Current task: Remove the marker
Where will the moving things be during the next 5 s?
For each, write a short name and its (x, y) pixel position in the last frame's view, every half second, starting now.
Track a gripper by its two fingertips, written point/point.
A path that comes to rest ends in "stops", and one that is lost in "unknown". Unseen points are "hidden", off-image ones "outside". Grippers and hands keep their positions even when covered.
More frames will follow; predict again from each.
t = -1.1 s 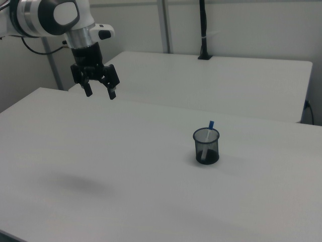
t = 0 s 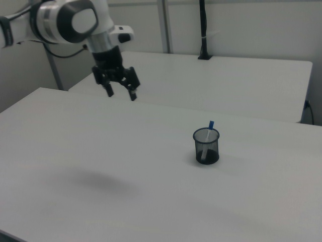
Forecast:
white marker with blue cap: (207, 141) (207, 141) (207, 141) (207, 141) (208, 141) (207, 139) (200, 129) (194, 118) (183, 120) (168, 136) (155, 151)
gripper: (133, 99)/(112, 96) (174, 105)/(153, 101) (206, 117)/(185, 111) (219, 124)/(205, 119) (219, 127)/(209, 123) (216, 126)/(212, 125) (217, 120)/(213, 119) (214, 93)/(211, 92) (180, 101)/(176, 100) (166, 123)/(162, 122) (165, 131)/(156, 129)

